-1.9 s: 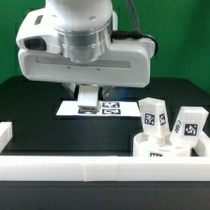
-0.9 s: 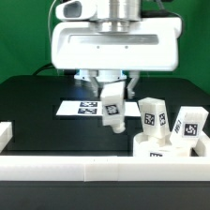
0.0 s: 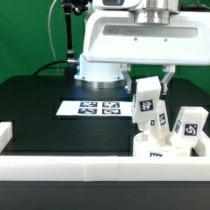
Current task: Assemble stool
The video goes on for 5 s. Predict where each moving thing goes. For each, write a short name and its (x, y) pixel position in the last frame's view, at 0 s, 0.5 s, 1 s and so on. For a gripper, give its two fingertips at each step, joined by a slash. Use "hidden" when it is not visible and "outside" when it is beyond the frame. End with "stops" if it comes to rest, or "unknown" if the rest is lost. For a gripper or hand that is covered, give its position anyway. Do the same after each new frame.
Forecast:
white tagged stool leg: (146, 102) (153, 106) (156, 107) (156, 111) (156, 115) (156, 117) (155, 118) (155, 120) (155, 125) (157, 123) (157, 123)
gripper: (135, 93)/(155, 94) (139, 96)/(159, 96) (145, 97)/(165, 98) (146, 101)/(165, 102) (147, 104)/(166, 105) (147, 105)/(165, 106) (147, 106)/(165, 107) (146, 109)/(164, 110) (146, 114)/(163, 116) (137, 108)/(173, 110) (137, 92)/(174, 95)

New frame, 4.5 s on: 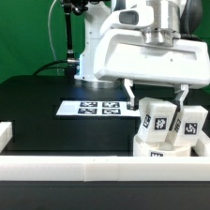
white tagged stool leg: (157, 123) (157, 123) (157, 123) (157, 123) (157, 123) (157, 123) (157, 123) (157, 124) (156, 124) (153, 124) (151, 125)
gripper: (137, 108)/(173, 110) (137, 92)/(174, 95) (136, 95)/(172, 96) (139, 95)/(174, 94) (145, 99)/(167, 94) (159, 102)/(160, 95) (165, 111)/(152, 100) (161, 115)/(147, 103) (155, 112)/(148, 106) (152, 111)/(149, 106) (142, 110)/(150, 107)

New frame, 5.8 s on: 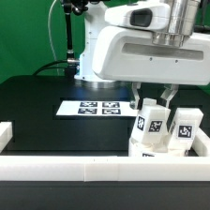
white tagged stool leg: (150, 126) (152, 125) (153, 125) (155, 126) (157, 126) stops
round white stool seat: (158, 150) (166, 151) (169, 151) (172, 151) stops
white tagged stool leg: (152, 121) (162, 121) (166, 121) (168, 121) stops
white tagged stool leg: (184, 130) (191, 131) (193, 131) (197, 132) stops
gripper: (140, 108)/(158, 109) (145, 108)/(165, 110) (148, 108)/(168, 111) (153, 110)/(166, 113) (165, 110)/(170, 114) (164, 104)/(169, 110) (164, 97)/(173, 104) (156, 98)/(189, 101) (149, 99)/(192, 99) (147, 102)/(188, 99) (150, 103)/(181, 98)

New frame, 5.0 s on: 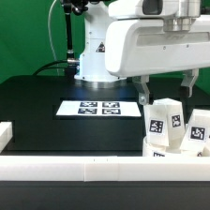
white tagged stool leg: (157, 125) (157, 125) (156, 125) (155, 126) (154, 126) (154, 126) (156, 126) (158, 127) (160, 127) (163, 129) (167, 129)
gripper: (150, 103)/(181, 98) (157, 106)/(172, 99) (162, 112)/(163, 104) (161, 115)/(161, 108) (160, 114)/(161, 109) (155, 114)/(164, 110) (152, 113)/(167, 111) (150, 112)/(171, 113) (152, 111)/(172, 114) (154, 112)/(170, 116) (162, 113)/(169, 117)

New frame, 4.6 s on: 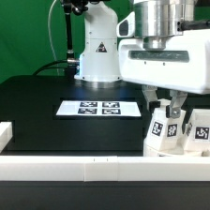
white tagged stool leg: (168, 121) (166, 121) (166, 120) (166, 120) (166, 120) (166, 120) (166, 120) (166, 120) (166, 120) (165, 120) (164, 121)
gripper: (156, 113)/(170, 117) (162, 112)/(168, 117) (161, 104)/(173, 112) (158, 104)/(183, 112) (155, 105)/(196, 108) (154, 108)/(197, 107) (154, 108)/(191, 105) (162, 111)/(182, 106) (165, 113)/(169, 106) (163, 119)/(160, 110) (162, 118)/(161, 113)

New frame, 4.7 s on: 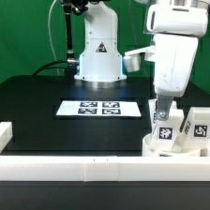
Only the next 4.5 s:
white tagged stool leg: (166, 131) (163, 132) (160, 132) (159, 133) (158, 133) (162, 133) (161, 133) (158, 132) (157, 132) (157, 132)
round white stool seat: (172, 149) (170, 150) (168, 150) (167, 150) (167, 150) (173, 149) (173, 148) (173, 149) stops
white tagged stool leg: (165, 120) (163, 121) (161, 121) (159, 121) (159, 121) (162, 120) (162, 120) (166, 120) (168, 121) (168, 121)
white tagged stool leg: (198, 130) (196, 130) (194, 130) (193, 130) (193, 130) (199, 129) (199, 129) (200, 130) stops
gripper: (162, 119)/(160, 111) (162, 118)/(161, 114) (157, 118)/(159, 114) (147, 117)/(159, 114) (145, 116)/(163, 115) (152, 114)/(173, 116) (156, 113)/(176, 117) (157, 112)/(172, 117) (157, 112)/(171, 118) (151, 89)/(180, 96)

